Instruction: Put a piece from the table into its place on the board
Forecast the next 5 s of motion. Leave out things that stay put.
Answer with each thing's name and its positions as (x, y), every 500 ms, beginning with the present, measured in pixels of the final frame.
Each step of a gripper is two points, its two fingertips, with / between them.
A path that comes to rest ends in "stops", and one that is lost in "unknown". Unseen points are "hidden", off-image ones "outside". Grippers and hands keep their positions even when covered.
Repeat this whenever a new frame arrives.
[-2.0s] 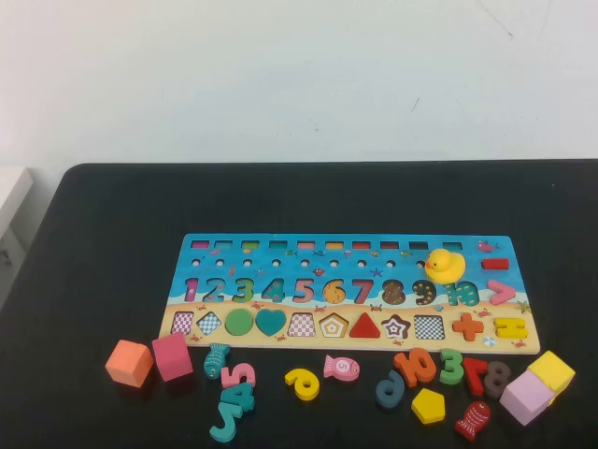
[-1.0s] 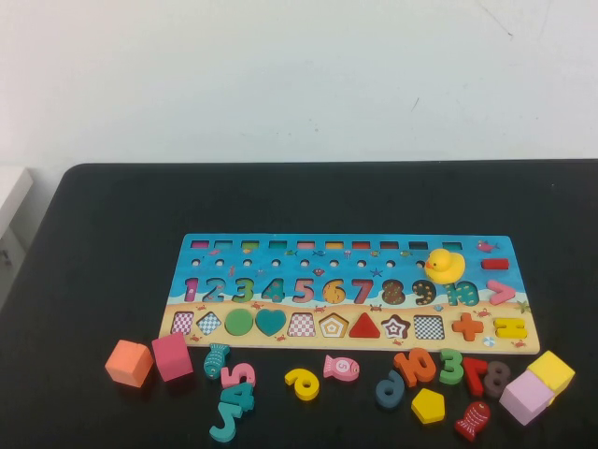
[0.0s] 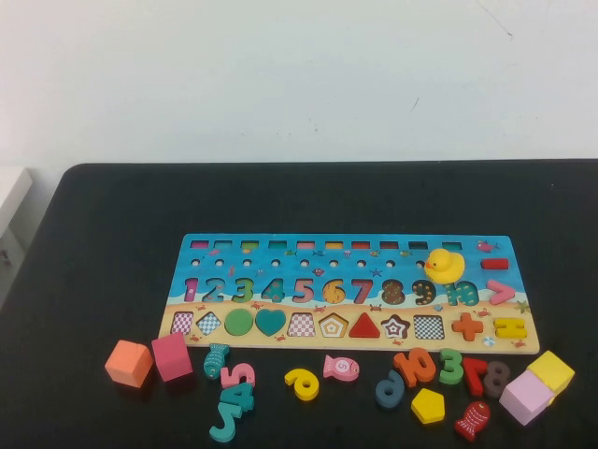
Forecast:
yellow pentagon piece: (428, 406) (428, 406) (428, 406) (428, 406) (435, 405) (448, 403) (450, 403) (450, 403) (450, 404) (447, 391) hidden
robot's right gripper: outside outside (479, 382)/(482, 378) (402, 412)/(439, 390) (403, 414)/(440, 393) (426, 416)/(461, 391) (422, 405)/(459, 381) (425, 408)/(464, 388) (430, 418)/(470, 399) (429, 397)/(460, 382) (370, 354)/(391, 330)

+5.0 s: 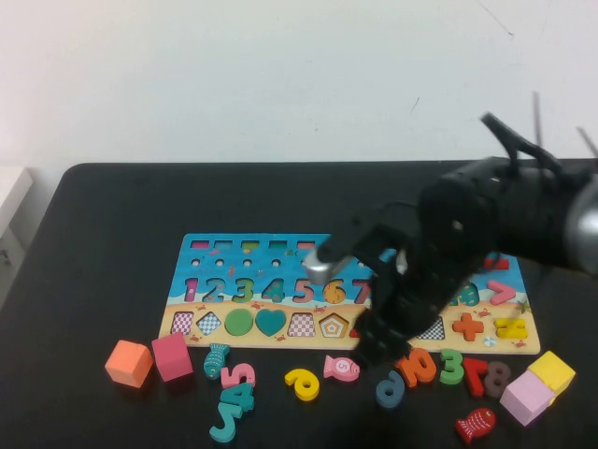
robot's right gripper: (370, 354)/(391, 330) (329, 342)/(346, 320) (326, 340)/(342, 317) (325, 335)/(341, 312) (328, 340)/(349, 308) (327, 312)/(334, 303) (341, 287)/(342, 285) (333, 298)/(334, 297) (327, 309)/(328, 308) (327, 273)/(328, 272) (341, 313)/(342, 312)

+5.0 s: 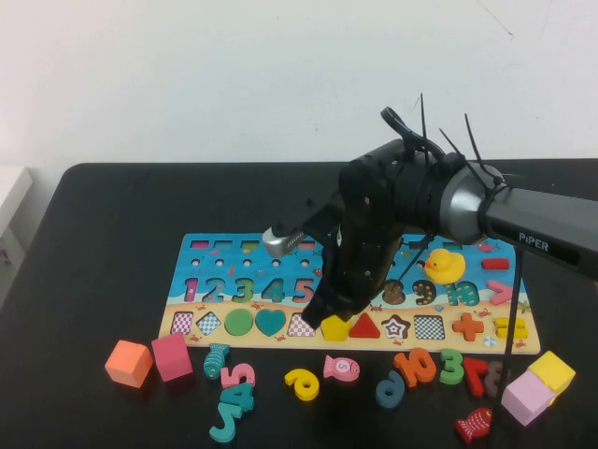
robot's right gripper: (341, 313)/(342, 312) (356, 319)/(357, 318) (351, 317)/(352, 316) (354, 293)/(355, 292) (337, 344)/(338, 343) (346, 340)/(347, 339) (338, 318)/(339, 317) (326, 302)/(327, 301) (327, 305)/(328, 304) (387, 164)/(389, 163) (531, 236)/(533, 234)

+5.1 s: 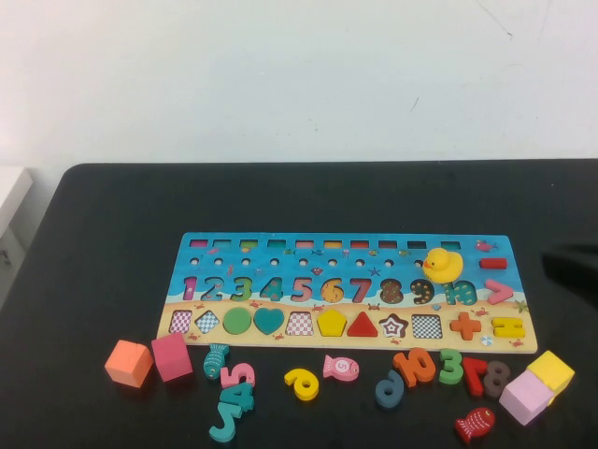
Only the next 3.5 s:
robot's right gripper: (547, 258)/(549, 256) outside outside outside outside outside stops

